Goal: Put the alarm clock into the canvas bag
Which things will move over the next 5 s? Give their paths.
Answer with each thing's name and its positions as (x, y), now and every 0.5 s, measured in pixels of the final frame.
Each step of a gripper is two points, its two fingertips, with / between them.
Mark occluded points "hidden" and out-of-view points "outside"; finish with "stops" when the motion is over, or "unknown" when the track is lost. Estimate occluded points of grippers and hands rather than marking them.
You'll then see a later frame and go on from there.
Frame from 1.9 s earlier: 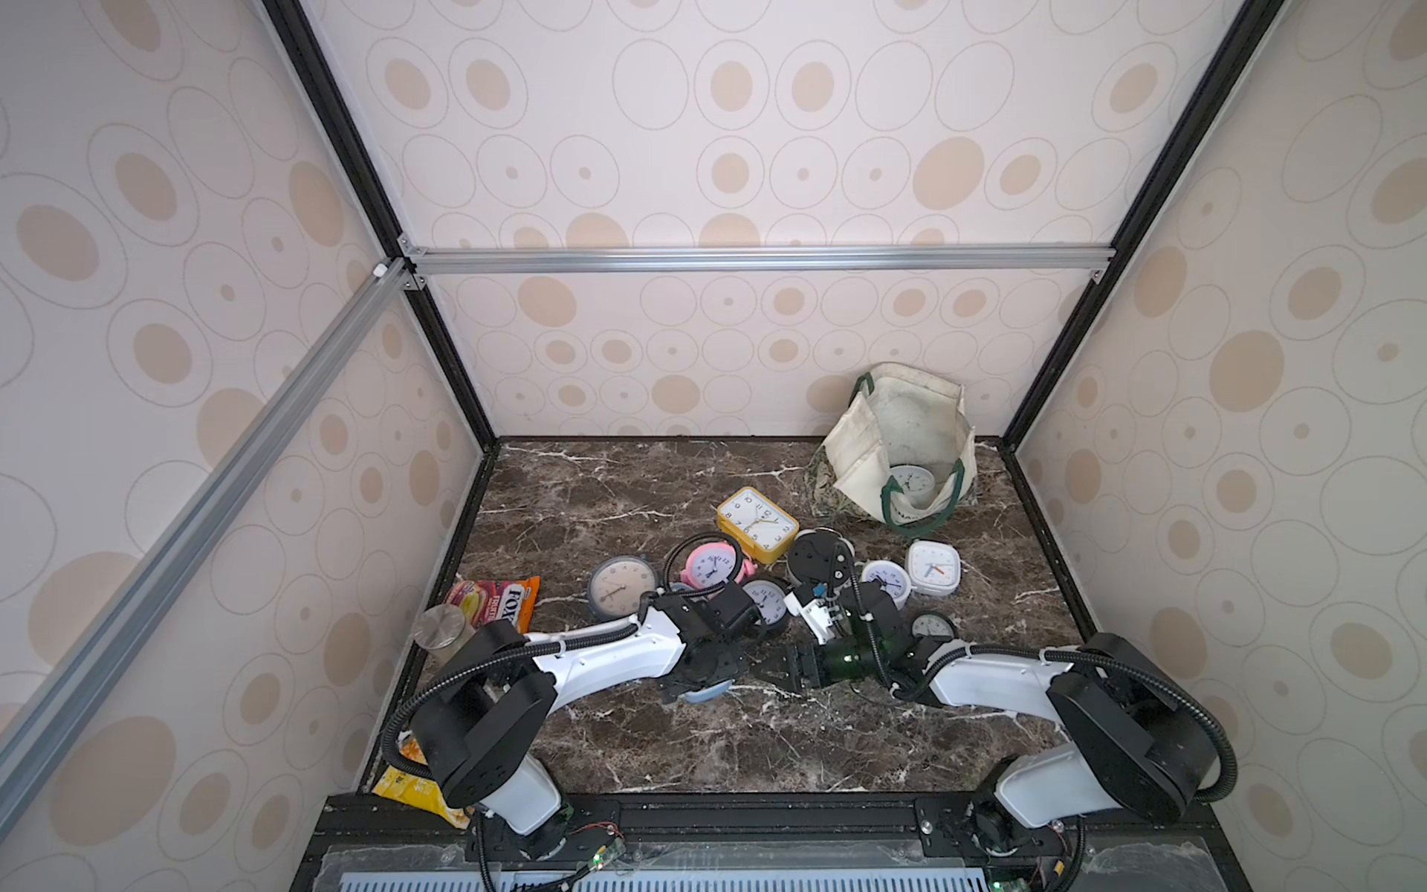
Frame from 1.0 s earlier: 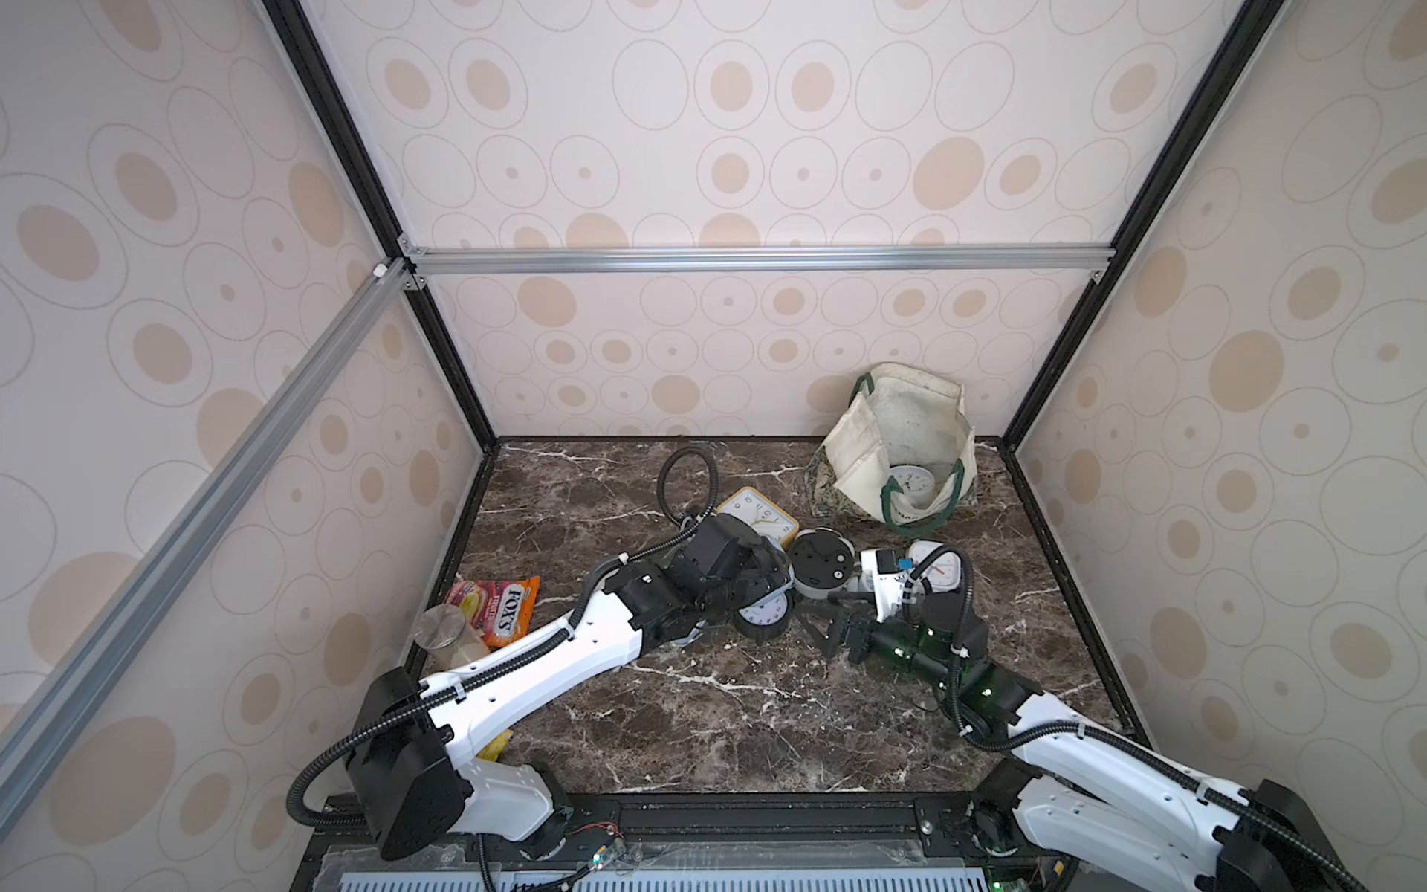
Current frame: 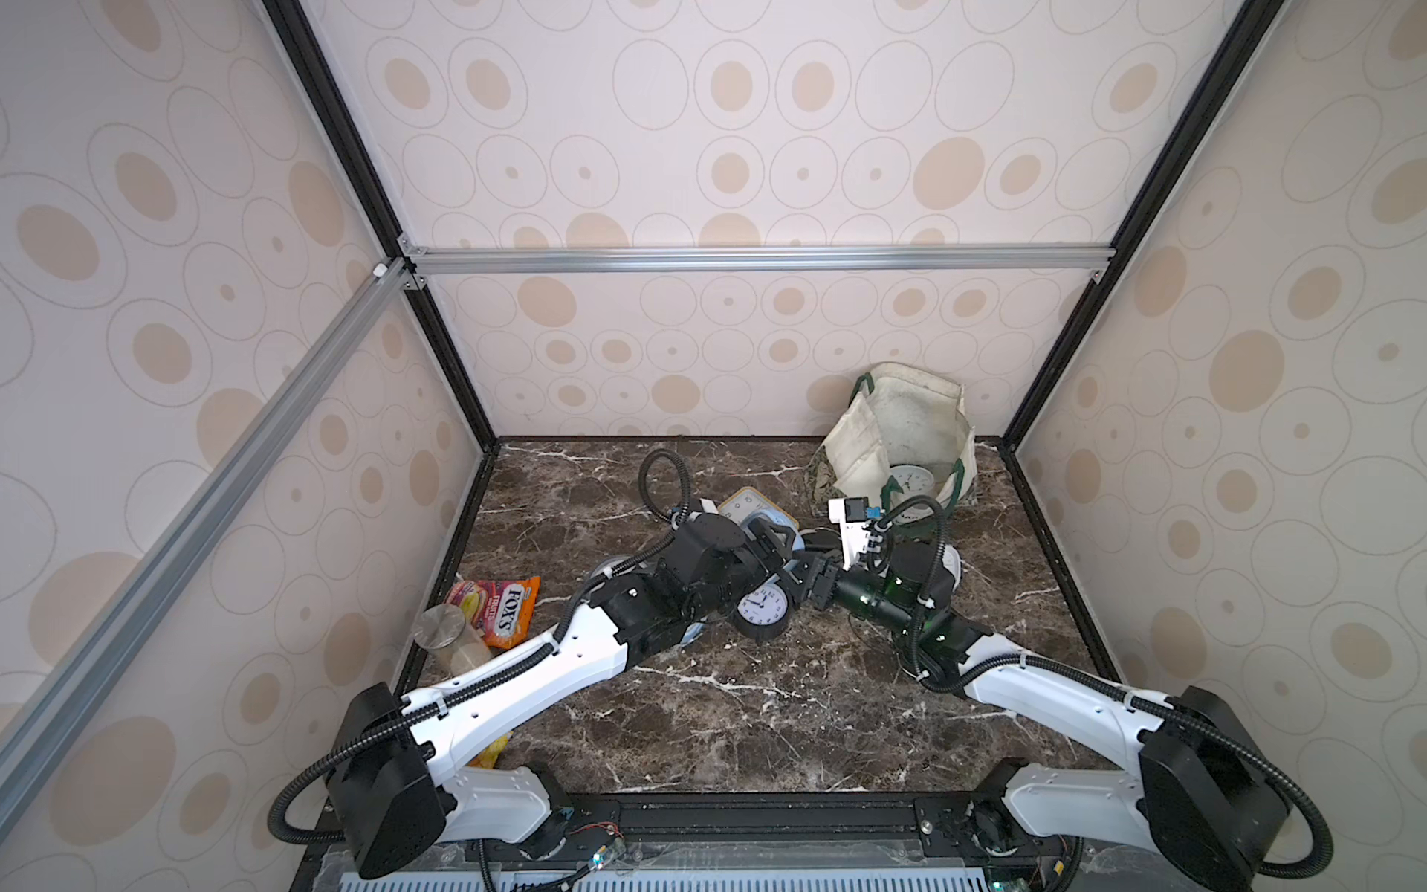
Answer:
light blue square alarm clock: (769, 542) (787, 531) (862, 482) (923, 415) (912, 419) (925, 457) stops
left gripper: (778, 569)/(789, 531) (777, 566)/(792, 527) (773, 575)/(793, 530) (783, 627)/(800, 582) (778, 627)/(794, 580) (774, 638)/(787, 593) (759, 659)/(771, 624) (761, 645)/(775, 611) (755, 637)/(769, 604) (751, 636)/(767, 604) (736, 647)/(754, 614)
right gripper: (776, 575)/(794, 549) (790, 561)/(806, 537) (855, 509)/(867, 480) (903, 446)/(923, 415) (894, 442)/(916, 415) (890, 457)/(912, 424) (880, 512)/(895, 482) (817, 602)/(828, 575) (793, 612)/(800, 585) (780, 584)/(787, 557) (768, 621)/(775, 595)

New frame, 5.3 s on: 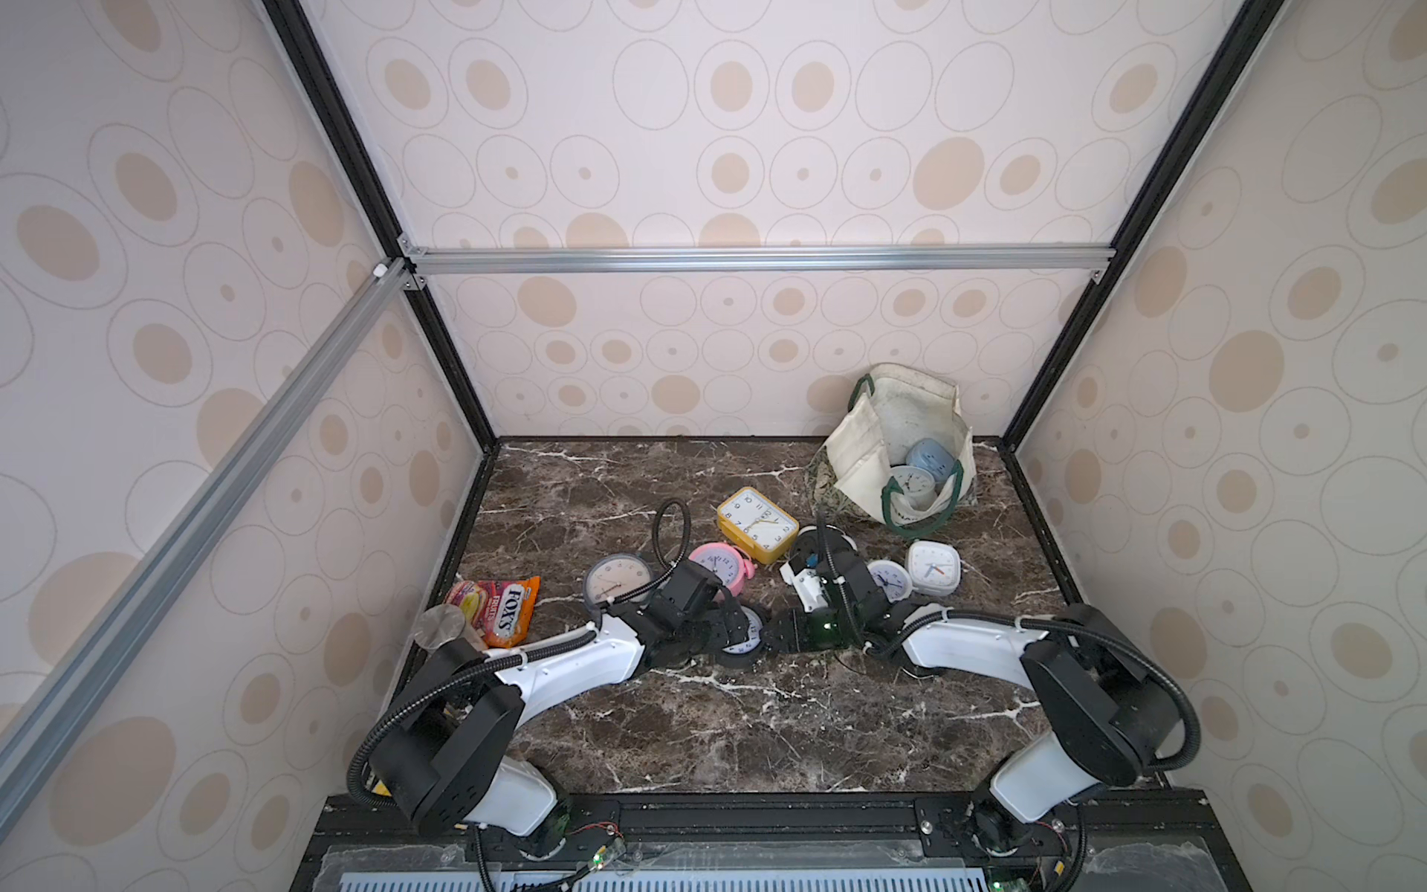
black round alarm clock: (740, 633) (740, 636) (747, 638) (747, 635) (747, 633) (749, 631) (749, 631) (752, 626) (754, 622) (758, 614) (762, 611)
left gripper: (727, 653)/(747, 620) (742, 638)/(769, 613) (754, 651)/(785, 629) (746, 650)/(781, 628) (734, 648)/(769, 626) (710, 645)/(733, 621) (718, 669)/(745, 638) (723, 675)/(754, 646) (725, 671)/(756, 642) (726, 661)/(756, 634) (725, 655)/(754, 627)
right gripper: (760, 642)/(767, 618) (783, 636)/(789, 613) (785, 649)/(789, 624) (782, 644)/(788, 621) (783, 638)/(789, 615) (792, 629)/(798, 604) (792, 629)/(798, 604) (792, 629)/(798, 604) (792, 629)/(798, 604) (801, 611)/(815, 585) (807, 600)/(827, 573)

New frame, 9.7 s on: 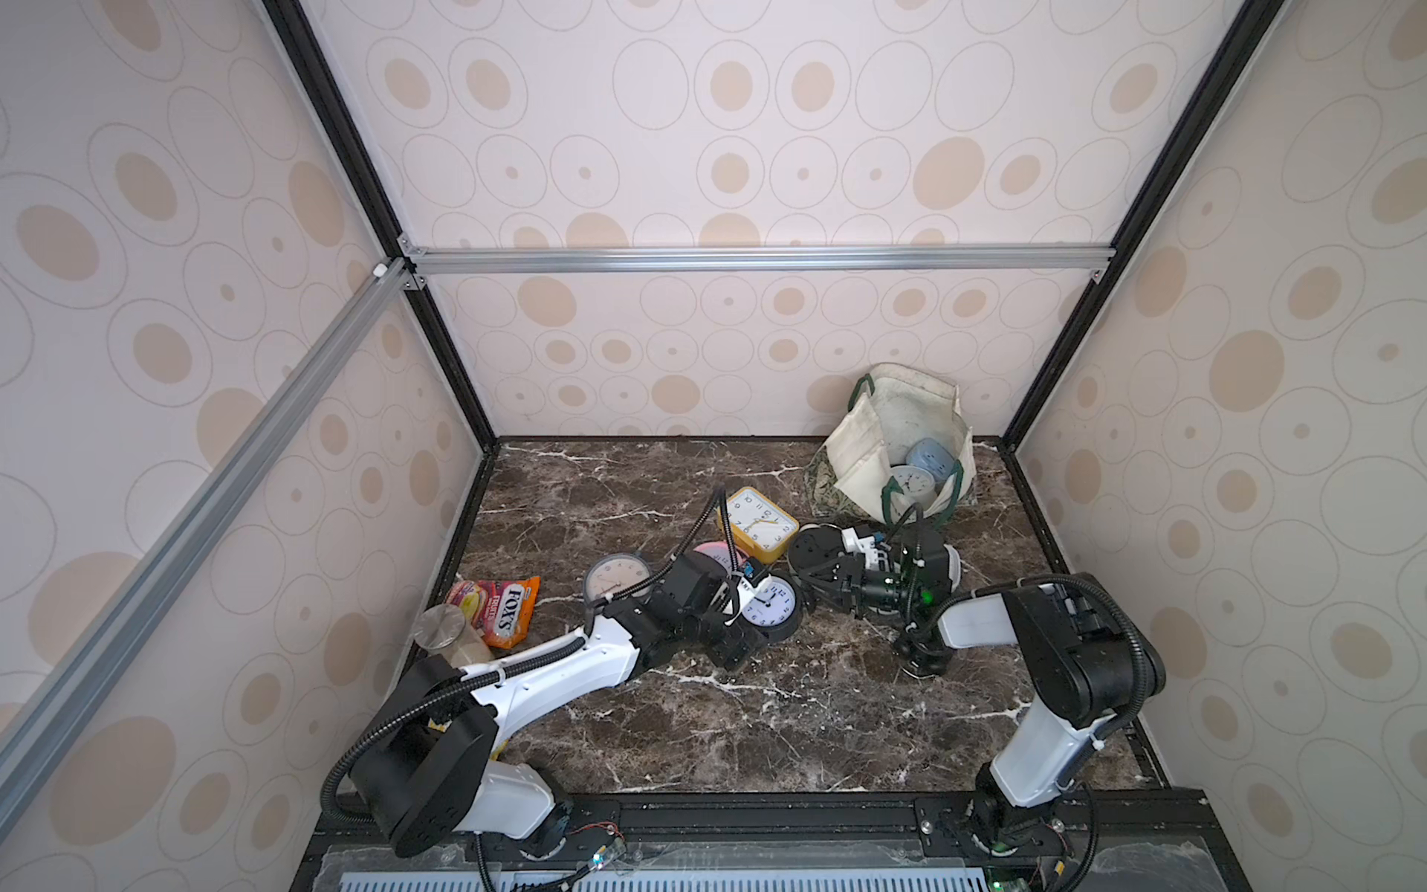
black round alarm clock: (771, 607) (771, 607) (769, 606) (770, 594) (793, 539) (857, 483) (921, 426) (917, 461) (914, 482) stops
left gripper: (731, 667)/(763, 638) (731, 667)/(763, 638) (730, 667)/(760, 638) (732, 666)/(762, 635) (734, 656)/(765, 616) (725, 658)/(752, 622) (716, 660)/(740, 627) (706, 646)/(725, 609) (693, 649)/(707, 609) (688, 624)/(711, 601) (700, 615)/(727, 587)
right gripper: (796, 593)/(812, 566) (796, 595)/(809, 569) (793, 595)/(809, 568) (794, 586)/(808, 559) (815, 547)/(823, 518) (874, 493)/(888, 465) (934, 439)/(954, 413) (923, 453)/(942, 420) (896, 493)/(910, 455) (889, 566)/(903, 532) (882, 596)/(889, 561)

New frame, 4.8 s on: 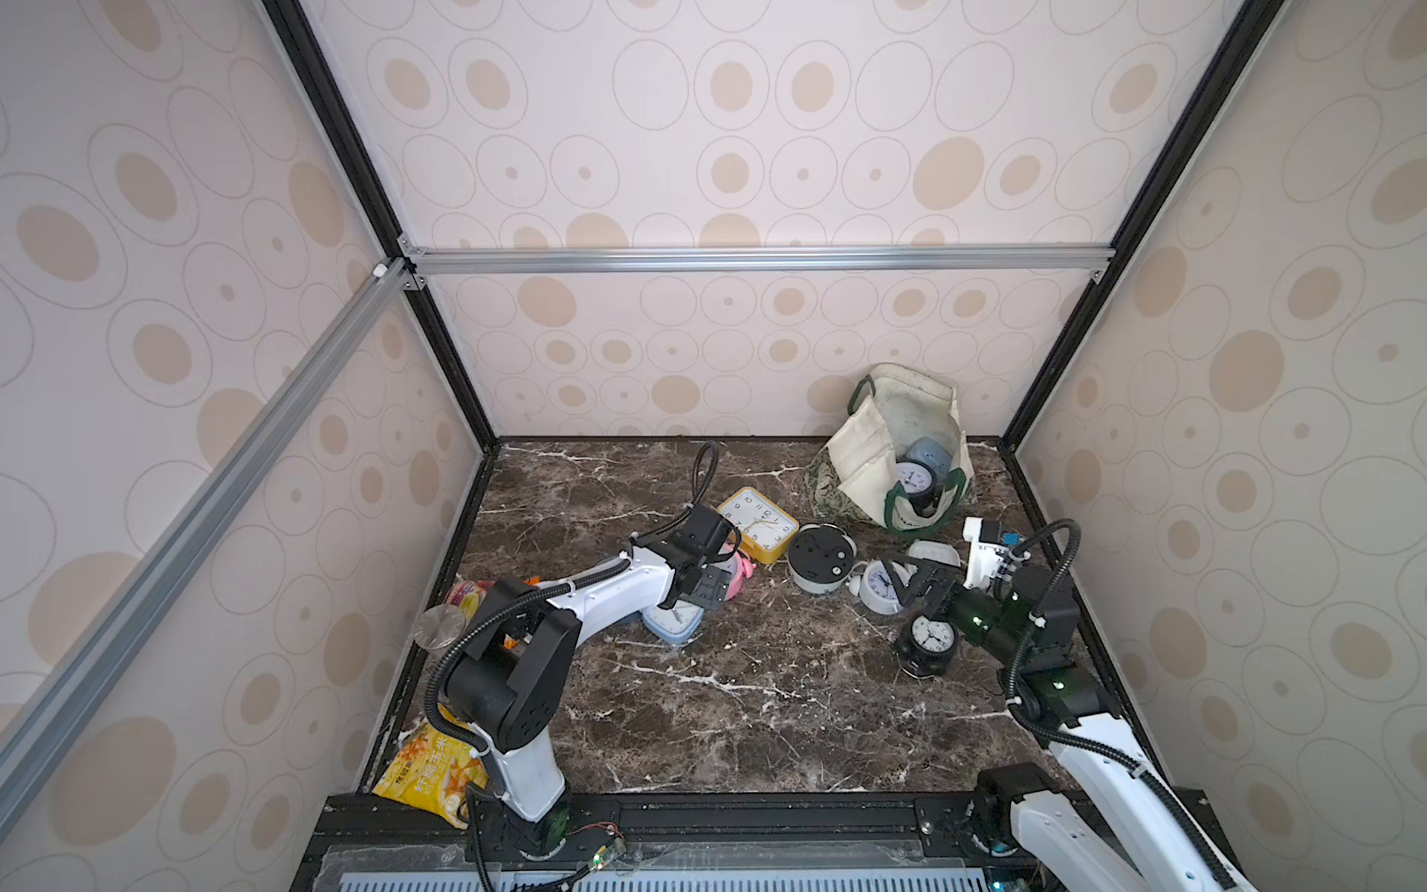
light blue square alarm clock: (673, 620) (672, 626) (668, 639) (667, 648) (683, 615) (716, 562) (725, 557) (727, 557) (729, 557) (732, 557) (839, 500)
left gripper: (702, 611)/(729, 582) (694, 624)/(724, 597) (682, 644)/(710, 620) (680, 656)/(707, 630) (697, 623)/(719, 590) (728, 566)/(743, 526) (738, 558)/(751, 520) (740, 557)/(754, 520) (742, 559)/(755, 521) (745, 560)/(757, 522) (734, 545)/(748, 501)
right gripper: (885, 595)/(892, 560) (877, 597)/(883, 563) (868, 598)/(875, 564) (865, 599)/(873, 566) (856, 611)/(863, 579) (805, 645)/(806, 613) (755, 605)/(773, 575) (732, 572)/(762, 544) (733, 571)/(758, 547) (736, 571)/(756, 551) (833, 523)/(850, 499)

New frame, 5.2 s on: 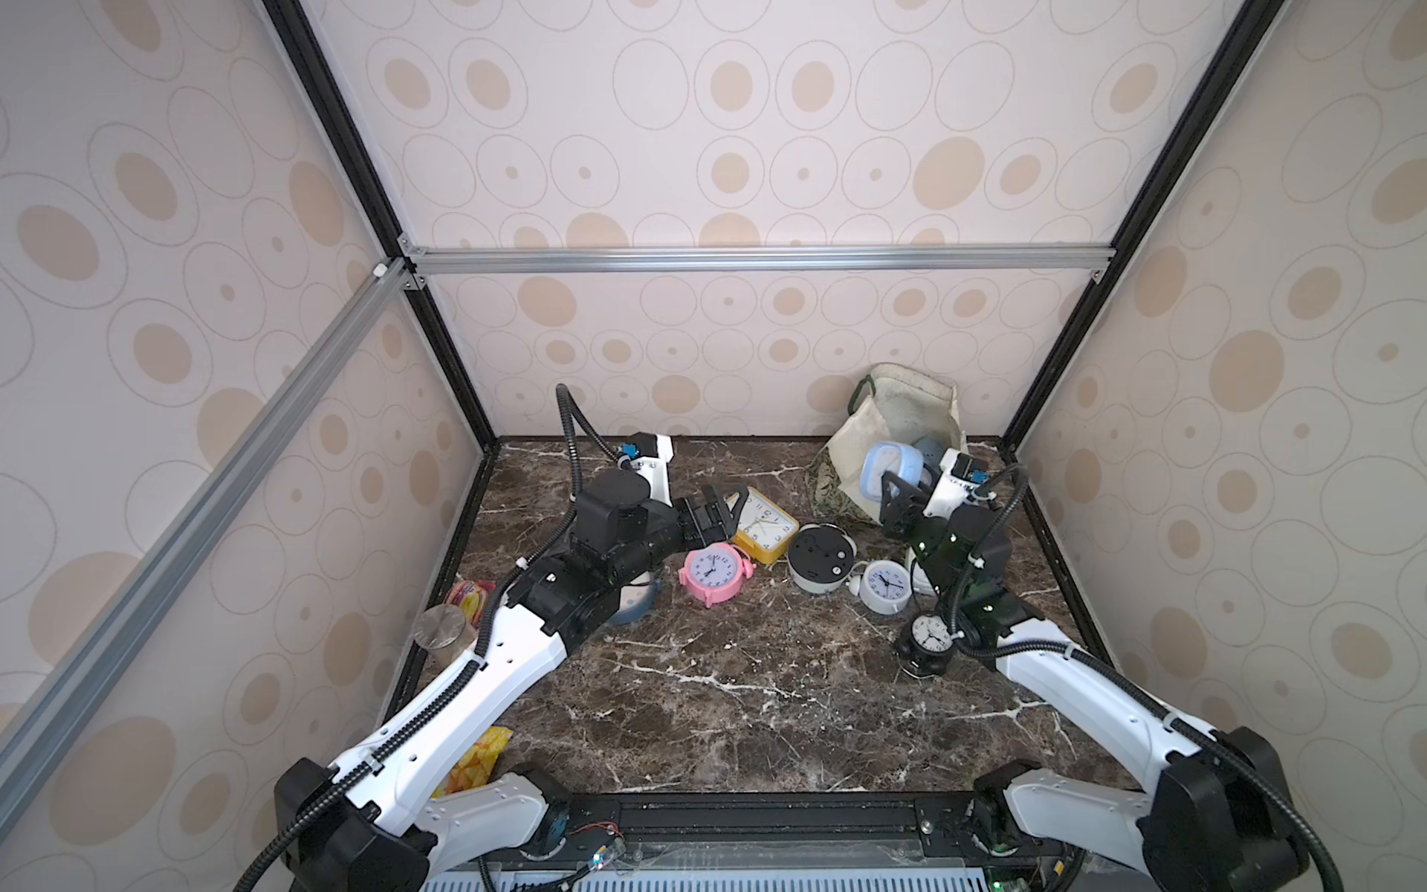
light blue square alarm clock: (892, 471) (928, 413) (913, 426) stops
dark blue round alarm clock: (620, 589) (620, 589) (620, 589) (620, 589) (620, 589) (620, 589) (620, 591) (622, 596) (606, 622) (601, 649) (598, 651)
pink twin-bell alarm clock: (716, 571) (716, 571) (716, 571) (716, 571) (716, 571) (716, 571) (716, 571) (716, 573) (736, 598) stops
left gripper: (729, 537)/(742, 491) (716, 582)/(734, 540) (694, 590)/(709, 549) (640, 595)/(656, 551) (618, 600)/(640, 569) (611, 580)/(644, 562) (631, 567)/(664, 551) (658, 561)/(691, 546) (671, 598)/(707, 580) (653, 654)/(684, 632) (627, 676)/(653, 642)
right gripper: (881, 500)/(896, 473) (899, 444)/(925, 413) (896, 441)/(921, 412) (883, 484)/(901, 453) (854, 544)/(872, 517) (836, 569)/(849, 540) (834, 569)/(850, 540) (834, 569)/(851, 541) (834, 575)/(849, 549) (826, 581)/(838, 554) (794, 602)/(794, 578)

